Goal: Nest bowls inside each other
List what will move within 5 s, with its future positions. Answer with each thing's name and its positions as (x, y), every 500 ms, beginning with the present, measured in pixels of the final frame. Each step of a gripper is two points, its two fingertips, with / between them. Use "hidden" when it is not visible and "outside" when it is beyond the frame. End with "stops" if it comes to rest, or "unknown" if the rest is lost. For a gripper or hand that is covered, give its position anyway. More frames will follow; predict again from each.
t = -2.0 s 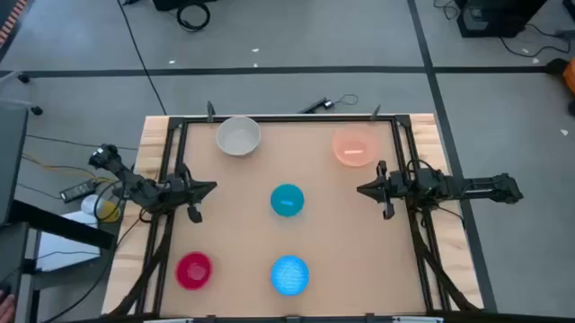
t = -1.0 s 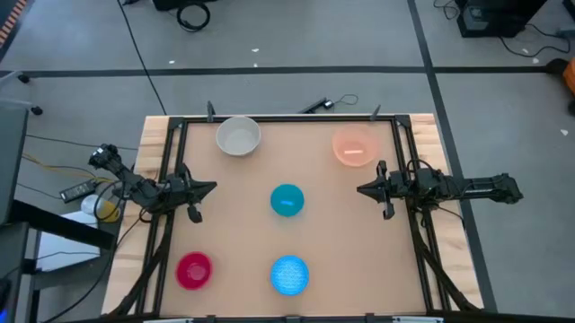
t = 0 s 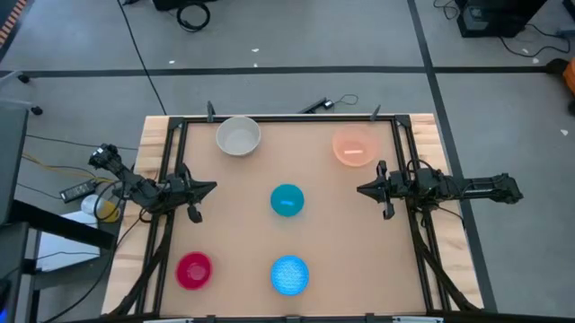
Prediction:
robot's left gripper: (216, 183)/(216, 185) (216, 184)/(216, 185) (212, 174)/(212, 175) (207, 158)/(207, 158) (228, 173)/(228, 173) (230, 164)/(231, 166) (226, 153)/(232, 161) (240, 158)/(246, 166) (249, 149)/(257, 155) (239, 153)/(247, 158) (228, 148)/(236, 152)
robot's right gripper: (357, 190)/(357, 188) (357, 190)/(357, 188) (357, 190)/(357, 188) (367, 167)/(367, 166) (366, 152)/(366, 152) (345, 156)/(345, 156) (312, 162)/(315, 161) (317, 154)/(325, 149) (335, 131)/(343, 127) (367, 141)/(376, 137) (369, 152)/(375, 151)

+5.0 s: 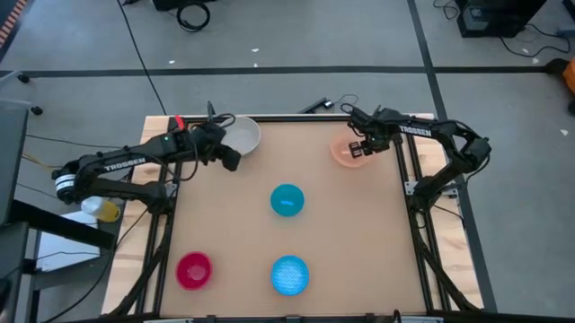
white bowl: (238, 135) (238, 135) (238, 135) (249, 140) (260, 145) (267, 145) (273, 143) (286, 141) (310, 139) (333, 136) (348, 145)
robot's left gripper: (228, 148)/(236, 152) (212, 142)/(222, 146) (212, 142)/(221, 145) (225, 145)/(228, 146) (246, 131)/(246, 131) (253, 124)/(253, 124) (261, 122)/(261, 122) (258, 127)/(259, 127) (264, 127)/(264, 127) (268, 143)/(273, 149) (268, 151)/(274, 157)
robot's right gripper: (369, 152)/(375, 151) (336, 126)/(342, 126) (321, 126)/(327, 125) (320, 128)/(325, 127) (303, 129)/(308, 126) (295, 131)/(300, 123) (289, 130)/(295, 122) (293, 125)/(298, 119) (295, 132)/(300, 126) (337, 133)/(337, 132) (367, 140)/(367, 140)

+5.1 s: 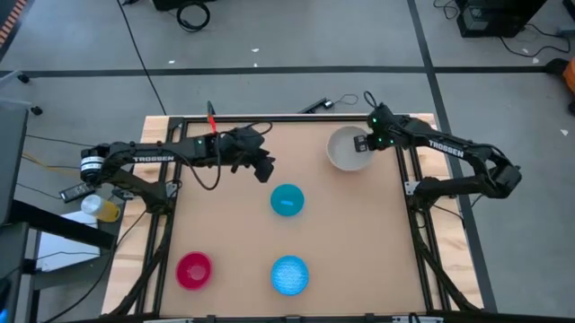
teal bowl: (287, 200) (287, 200) (287, 200) (287, 200) (287, 200) (302, 179) (328, 148) (343, 145) (345, 149) stops
robot's left gripper: (269, 152)/(274, 158) (257, 164)/(262, 170) (206, 227)/(209, 234) (232, 203)/(236, 209) (241, 184)/(247, 188) (240, 180)/(246, 185) (243, 176)/(248, 181) (248, 185)/(253, 190) (258, 197)/(260, 204) (277, 235)/(278, 242) (279, 254)/(281, 261)
robot's right gripper: (366, 144)/(367, 144) (359, 137)/(369, 138) (346, 130)/(353, 127) (314, 171)/(317, 164) (294, 188)/(299, 179) (301, 185)/(301, 185) (350, 131)/(351, 130) (354, 145)/(356, 145) (351, 143)/(363, 142) (338, 182)/(347, 176) (340, 211)/(347, 201)

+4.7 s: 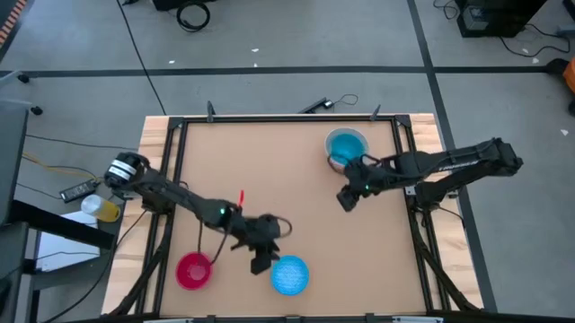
blue textured bowl: (289, 275) (292, 259) (294, 243) (296, 228) (296, 219) (296, 211) (326, 169) (345, 145) stops
robot's left gripper: (280, 250)/(280, 257) (278, 252)/(280, 260) (287, 232)/(287, 233) (297, 206)/(297, 206) (291, 193)/(291, 193) (296, 193)/(296, 193) (289, 176)/(291, 182) (266, 171)/(269, 179) (256, 185)/(260, 194) (210, 225)/(213, 233) (193, 249)/(196, 256)
robot's right gripper: (338, 196)/(346, 189) (340, 219)/(347, 209) (313, 233)/(317, 223) (308, 217)/(315, 208) (313, 194)/(320, 188) (307, 208)/(312, 201) (326, 163)/(327, 163) (357, 137)/(358, 137) (354, 143)/(364, 144) (351, 137)/(362, 137) (341, 157)/(352, 154)

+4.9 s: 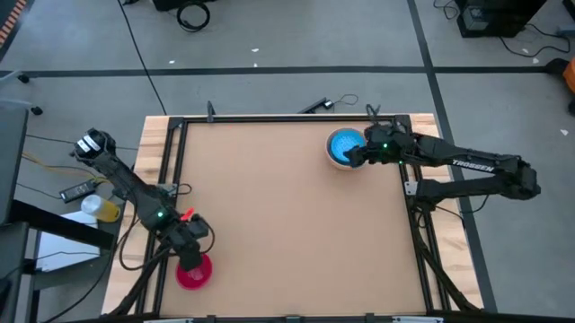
magenta bowl: (193, 270) (223, 242) (253, 214) (283, 188) (313, 161) (331, 149) (340, 147) (349, 145) stops
robot's left gripper: (194, 248)/(196, 256) (209, 249)/(209, 249) (250, 186)/(250, 187) (277, 166)/(277, 166) (285, 162)/(288, 166) (270, 167)/(276, 175) (270, 167)/(275, 175) (269, 167)/(274, 176) (266, 152)/(271, 161) (265, 133)/(268, 143) (258, 158)/(259, 158)
robot's right gripper: (344, 153)/(354, 151) (331, 163)/(341, 161) (302, 184)/(307, 177) (294, 180)/(304, 171) (311, 163)/(313, 161) (347, 138)/(349, 138) (349, 146)/(355, 144) (356, 134)/(367, 133) (349, 141)/(359, 139) (336, 145)/(337, 139) (366, 175)/(365, 174)

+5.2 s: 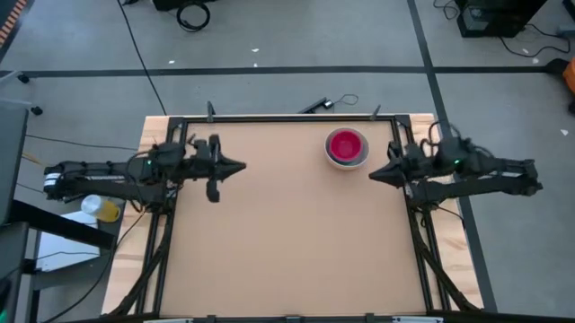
robot's left gripper: (246, 164)/(246, 165) (231, 181)/(231, 181) (228, 187)/(228, 188) stops
robot's right gripper: (370, 177)/(370, 177) (360, 186)/(360, 186) (360, 189)/(360, 189) (361, 191)/(361, 191) (363, 194)/(363, 194) (359, 197)/(359, 197) stops

